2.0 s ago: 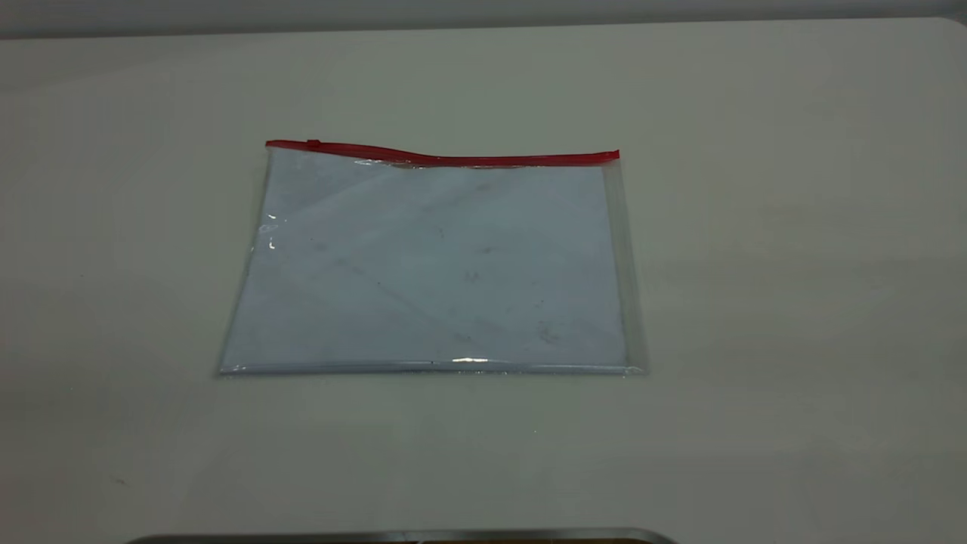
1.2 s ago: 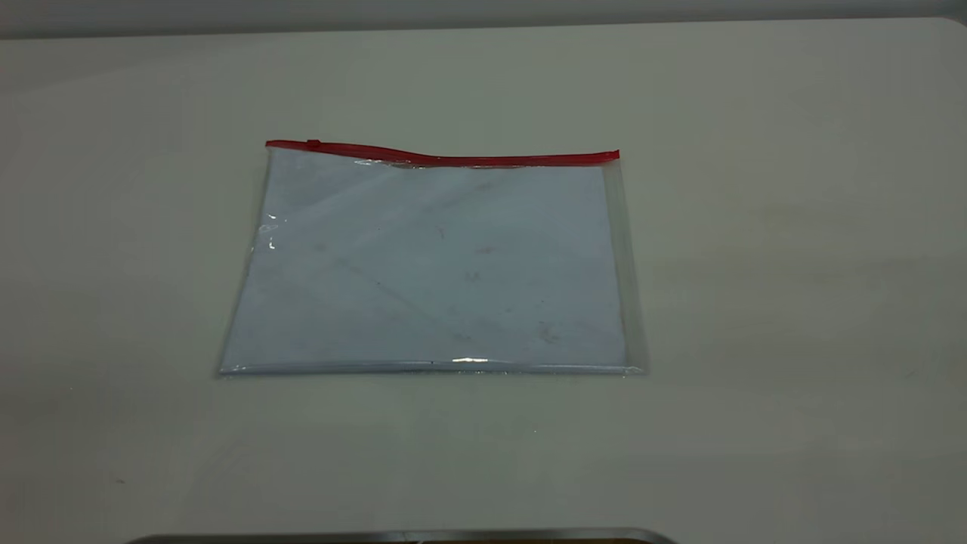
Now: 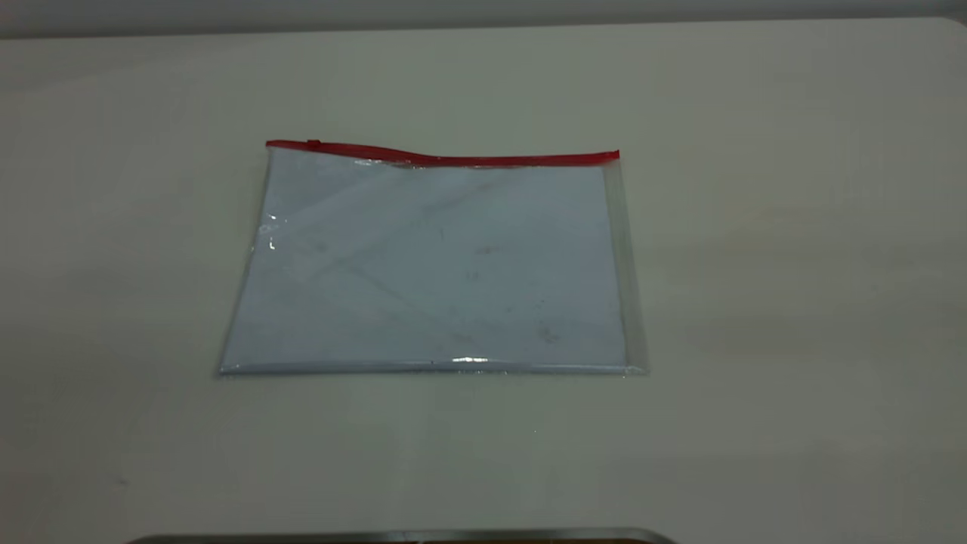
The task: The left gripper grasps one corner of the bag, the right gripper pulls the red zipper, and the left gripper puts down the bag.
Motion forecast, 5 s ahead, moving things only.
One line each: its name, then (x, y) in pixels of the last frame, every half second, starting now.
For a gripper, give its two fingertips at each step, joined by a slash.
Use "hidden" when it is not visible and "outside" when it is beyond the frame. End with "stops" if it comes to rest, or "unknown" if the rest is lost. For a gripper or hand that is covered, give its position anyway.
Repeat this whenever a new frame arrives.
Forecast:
clear plastic bag with red zipper: (438, 263) (438, 263) (438, 263) (438, 263) (438, 263) (439, 263) (440, 263) (460, 226) (488, 218) (499, 220) (506, 221)
robot's left gripper: outside outside outside (56, 96)/(117, 100) (208, 148)/(251, 147) (287, 180)/(320, 172) (309, 165)/(315, 164) (373, 74)/(374, 77) (412, 58)/(412, 62) (433, 50)/(433, 54) (434, 49)/(434, 53)
robot's right gripper: outside outside outside outside/(674, 3) (559, 34)/(602, 39) (557, 34)/(599, 39) outside outside (467, 22)/(490, 20) (435, 37)/(461, 35) (440, 36)/(451, 35)

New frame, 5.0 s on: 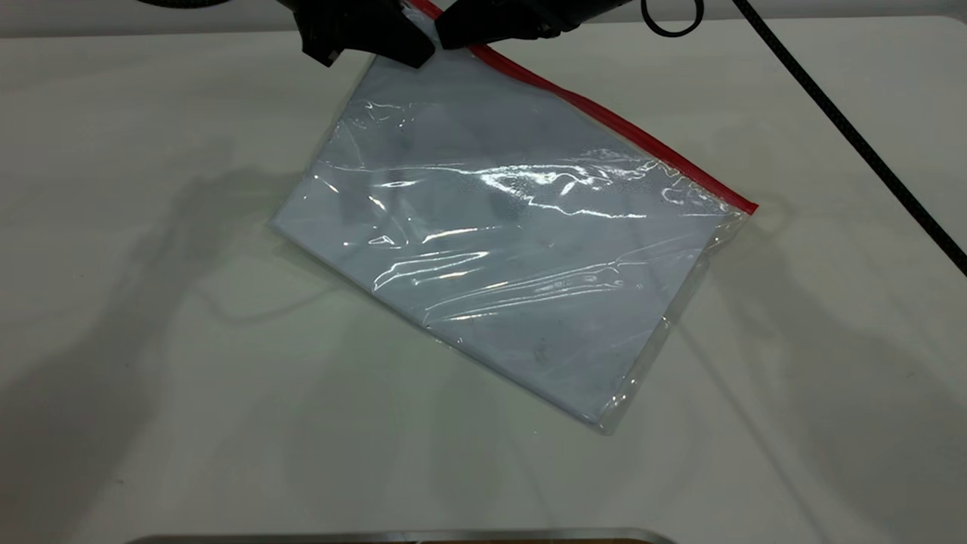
clear plastic bag with red zipper: (506, 221) (508, 225) (470, 201) (429, 185) (414, 145) (415, 125) (419, 125) (435, 143) (445, 188) (480, 245) (493, 264)
robot's left gripper: (434, 49)/(434, 53) (433, 37)/(433, 41) outside/(414, 3) outside outside outside outside outside (375, 22)/(377, 23) (411, 100)/(427, 96) outside
robot's right gripper: (440, 36)/(451, 35) (457, 28)/(459, 28) (459, 23)/(461, 23) (488, 56)/(489, 56) (549, 107)/(550, 105) (624, 164)/(625, 163) (635, 175)/(636, 173) (615, 95)/(619, 91) outside outside outside

